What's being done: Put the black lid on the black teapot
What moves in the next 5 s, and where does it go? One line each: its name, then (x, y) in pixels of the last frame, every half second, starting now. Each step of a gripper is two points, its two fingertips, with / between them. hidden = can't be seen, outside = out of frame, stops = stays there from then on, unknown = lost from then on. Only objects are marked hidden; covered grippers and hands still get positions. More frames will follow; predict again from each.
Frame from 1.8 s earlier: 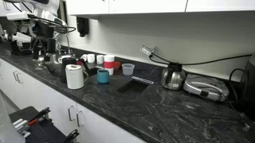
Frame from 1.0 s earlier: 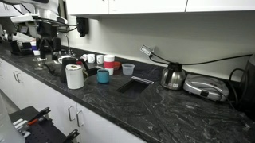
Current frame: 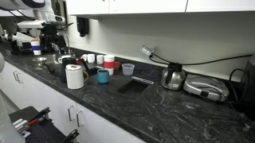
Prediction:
gripper: (63, 53)/(51, 53) (54, 49)/(41, 49) (48, 52)/(34, 51) (48, 52)/(34, 51) (48, 55)/(34, 55) (50, 64)/(37, 63) (51, 67)/(37, 66) (53, 68)/(40, 67) (57, 69)/(45, 68) (56, 69)/(48, 69) (55, 70)/(50, 70)

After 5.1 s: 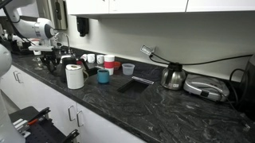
black teapot lid: (53, 71) (53, 63) (55, 52) (64, 50) (66, 42) (64, 42) (62, 44) (61, 45) (60, 47) (62, 49) (64, 51)
gripper: (55, 70)/(50, 70) (56, 62)/(51, 62) (58, 49)/(53, 49) (66, 47)/(62, 47) (65, 39)/(60, 39) (64, 40)/(60, 40) (61, 41)/(58, 41) (59, 42)/(56, 41) (58, 42)/(55, 42) (58, 42)/(55, 42) (61, 43)/(59, 43)

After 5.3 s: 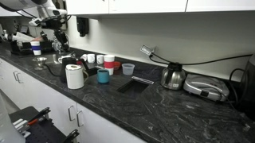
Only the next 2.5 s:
black teapot lid: (66, 53) (68, 55) (70, 57) stops
gripper: (68, 48)/(65, 47) (69, 52)/(67, 51) (70, 52)/(68, 51) (69, 52)/(66, 50) (71, 44)/(67, 42) (69, 43)/(66, 41)

